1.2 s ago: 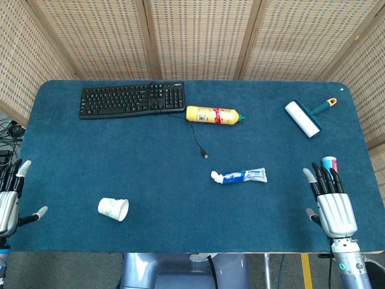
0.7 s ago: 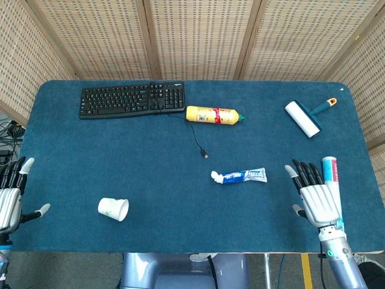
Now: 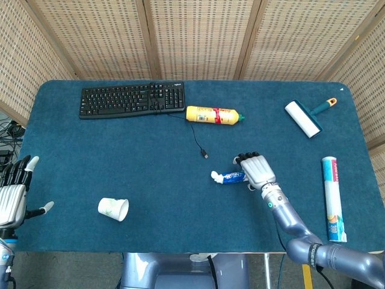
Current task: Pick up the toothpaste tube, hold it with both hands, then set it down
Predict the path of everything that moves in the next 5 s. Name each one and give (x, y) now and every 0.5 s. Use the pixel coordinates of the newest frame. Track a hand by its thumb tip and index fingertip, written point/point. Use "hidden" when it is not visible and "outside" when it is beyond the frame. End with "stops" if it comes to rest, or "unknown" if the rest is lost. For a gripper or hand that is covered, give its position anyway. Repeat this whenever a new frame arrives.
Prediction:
blue and white toothpaste tube: (240, 176) (240, 176) (238, 176) (229, 177) (205, 169) (182, 164) (173, 168) (170, 171) (168, 171) (168, 167) (167, 167)
left robot hand: (52, 203)/(37, 157) (54, 203)/(41, 158) (56, 204)/(42, 158) (58, 203)/(45, 157) (91, 186)/(81, 139) (128, 167)/(121, 121) (151, 158)/(148, 116) (166, 157)/(163, 120) (171, 159)/(168, 123) (166, 159)/(163, 124) (162, 155)/(159, 122)
right robot hand: (249, 186)/(234, 161) (245, 185)/(233, 166) (244, 184)/(234, 168) (237, 183)/(228, 169) (214, 177)/(205, 162) (193, 172)/(183, 157) (183, 175)/(174, 160) (180, 177)/(171, 162) (178, 177)/(170, 161) stops

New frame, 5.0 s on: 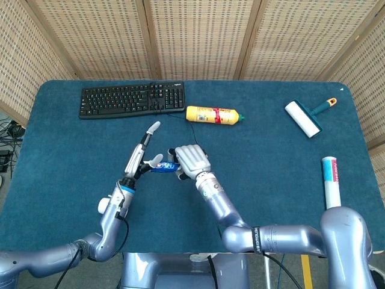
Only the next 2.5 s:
blue and white toothpaste tube: (167, 167) (167, 166) (170, 164) (177, 163) (196, 168) (192, 191)
left robot hand: (162, 155)/(159, 122) (162, 154)/(159, 122) (161, 153)/(158, 121) (151, 153)/(148, 119) (112, 154)/(103, 116) (91, 168)/(72, 124)
right robot hand: (177, 174)/(170, 159) (179, 173)/(171, 158) (180, 172)/(174, 157) (187, 170)/(180, 155) (208, 173)/(201, 153) (218, 182)/(208, 141)

